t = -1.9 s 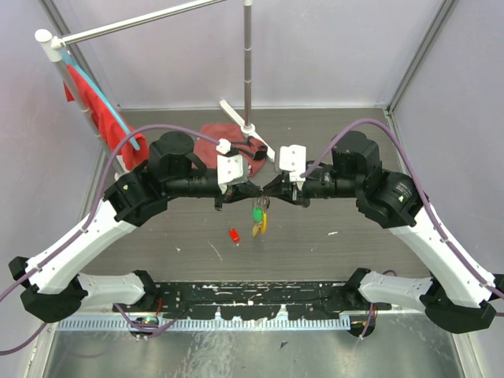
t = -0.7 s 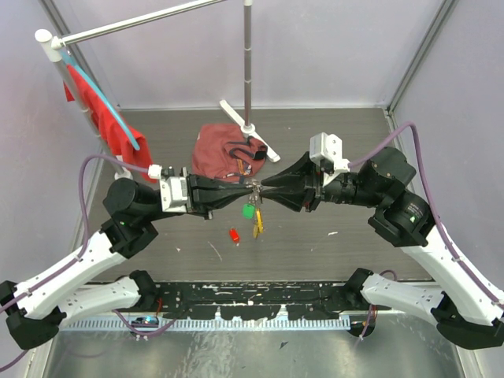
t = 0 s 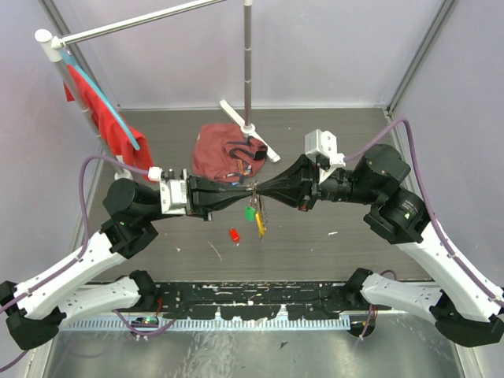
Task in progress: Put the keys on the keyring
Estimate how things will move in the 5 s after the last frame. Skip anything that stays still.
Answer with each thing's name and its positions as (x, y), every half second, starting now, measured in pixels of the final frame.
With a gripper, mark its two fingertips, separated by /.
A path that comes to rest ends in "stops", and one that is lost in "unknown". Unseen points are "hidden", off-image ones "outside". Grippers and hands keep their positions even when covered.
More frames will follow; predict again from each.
keyring with green and yellow tagged keys: (257, 209) (257, 209) (257, 210) (258, 215) (259, 215) (260, 214) (257, 215) (255, 216) (260, 216) stops
robot's left gripper: (252, 190)/(252, 190) (253, 191)/(253, 191) (253, 191)/(253, 191) (256, 194)/(256, 194) (256, 196)/(256, 196) (256, 196)/(256, 196) (256, 196)/(256, 196) (247, 191)/(248, 202) (255, 186)/(257, 199) (262, 190)/(264, 202) (265, 191)/(267, 201)
robot's right gripper: (257, 188)/(257, 187) (257, 189)/(257, 189) (258, 192)/(259, 181) (255, 194)/(255, 184) (254, 196)/(255, 187) (256, 195)/(256, 190) (256, 193)/(256, 193) (259, 193)/(259, 193) (264, 194)/(264, 194) stops

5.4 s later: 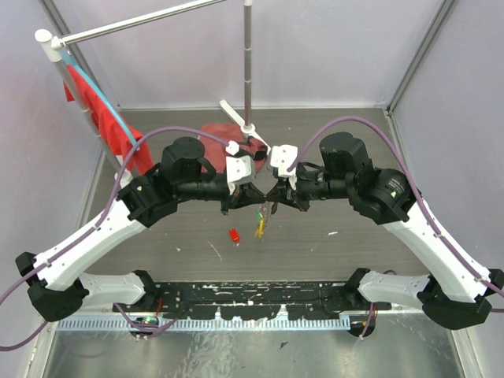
robot's left gripper: (265, 199)/(265, 199) (264, 198)/(264, 198) (258, 197)/(258, 197) (256, 194)/(256, 194) (256, 197)/(256, 197) (255, 198)/(255, 198) (248, 192)/(249, 205) (255, 191)/(256, 204) (256, 191)/(257, 203) (258, 192)/(259, 201) (259, 196)/(259, 198)
robot's right gripper: (267, 197)/(267, 197) (265, 199)/(266, 190) (272, 192)/(274, 183) (260, 197)/(260, 186) (257, 198)/(257, 190) (256, 197)/(256, 197) (260, 199)/(260, 199) stops

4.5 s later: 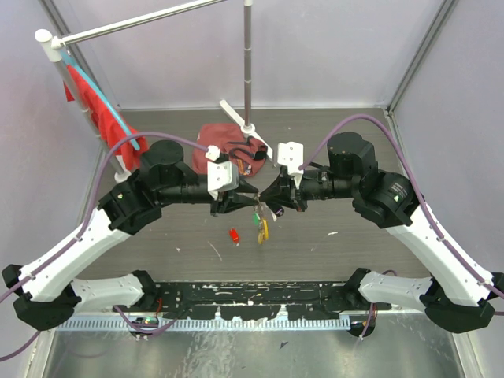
keyring with green and yellow tagged keys: (263, 218) (261, 216) (258, 215) (253, 209) (251, 206) (253, 207) (255, 206) stops
robot's left gripper: (258, 192)/(259, 201) (259, 196)/(259, 198) (259, 196)/(259, 196) (254, 194)/(254, 194) (244, 185)/(244, 185) (248, 184)/(248, 184) (253, 184)/(253, 184) stops
robot's right gripper: (260, 197)/(260, 197) (260, 198)/(260, 198) (260, 200)/(261, 192) (264, 185)/(266, 179) (262, 169)/(264, 164) (266, 179)/(266, 172) (263, 184)/(264, 177) (264, 186)/(264, 179) stops

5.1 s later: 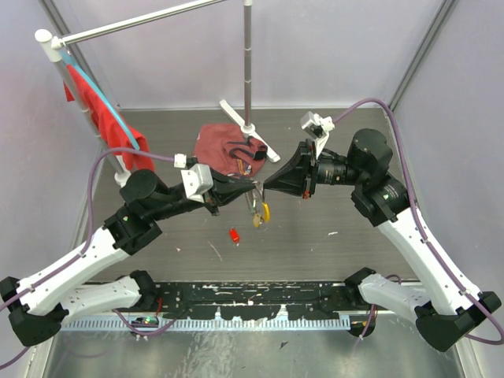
keyring with green and yellow tagged keys: (258, 204) (258, 205) (256, 205) (255, 205) (260, 209) (264, 216) (268, 220) (268, 219) (267, 217) stops
robot's left gripper: (255, 183)/(255, 183) (255, 183)/(255, 183) (255, 183)/(255, 183) (256, 183)/(256, 183) (258, 188)/(258, 188) (265, 197)/(265, 197) (267, 198)/(267, 198) (267, 198)/(267, 198) (262, 187)/(263, 198) (264, 187)/(265, 199) (268, 189)/(269, 196)
robot's right gripper: (264, 183)/(264, 183) (264, 183)/(264, 183) (263, 184)/(263, 183) (263, 184)/(263, 180) (274, 186)/(276, 173) (275, 195)/(275, 181) (270, 201)/(269, 190) (268, 198)/(268, 198) stops

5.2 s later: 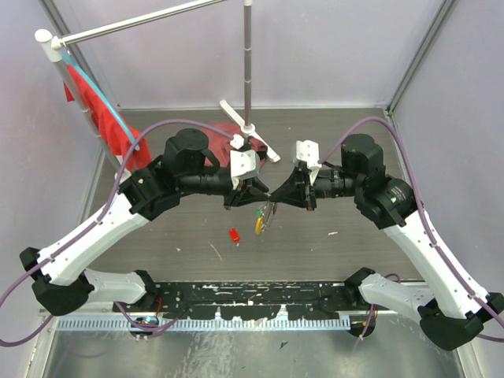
keyring with green and yellow tagged keys: (265, 213) (265, 213) (269, 216) (268, 214) (256, 210) (256, 206) (257, 204) (257, 205) (256, 206) (257, 213) (257, 216)
robot's left gripper: (268, 192)/(269, 197) (266, 195)/(267, 198) (269, 196)/(269, 199) (269, 197)/(269, 197) (257, 193)/(257, 193) (253, 184)/(253, 184) (254, 183)/(254, 183) (255, 186)/(255, 186) (254, 191)/(254, 191) (255, 196)/(255, 196) (256, 200)/(256, 200)
robot's right gripper: (270, 198)/(270, 198) (269, 198)/(269, 198) (269, 198)/(269, 198) (269, 200)/(269, 194) (269, 185)/(272, 173) (261, 190)/(262, 178) (259, 189)/(259, 184) (261, 185)/(261, 185) (260, 190)/(260, 190) (260, 195)/(260, 195) (261, 198)/(261, 198)

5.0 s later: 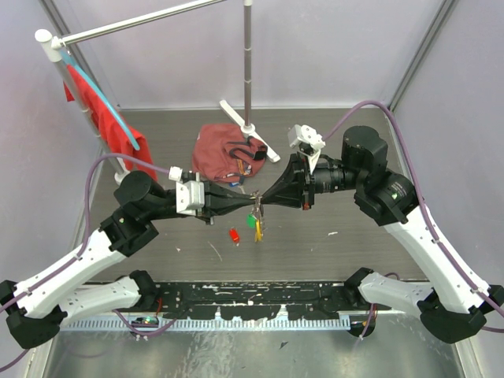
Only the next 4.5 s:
keyring with green and yellow tagged keys: (257, 217) (257, 218) (258, 222) (261, 220) (266, 216) (267, 215) (266, 215) (266, 216) (266, 218) (266, 220)
robot's left gripper: (256, 200)/(256, 200) (256, 202)/(256, 202) (257, 206)/(257, 206) (257, 203)/(257, 203) (264, 198)/(264, 198) stops
robot's right gripper: (261, 198)/(261, 198) (261, 201)/(261, 201) (261, 206)/(261, 199) (277, 198)/(278, 184) (267, 192)/(267, 182) (269, 195)/(269, 184) (265, 198)/(265, 191) (266, 199)/(265, 193) (266, 199)/(266, 195) (266, 197)/(266, 197)

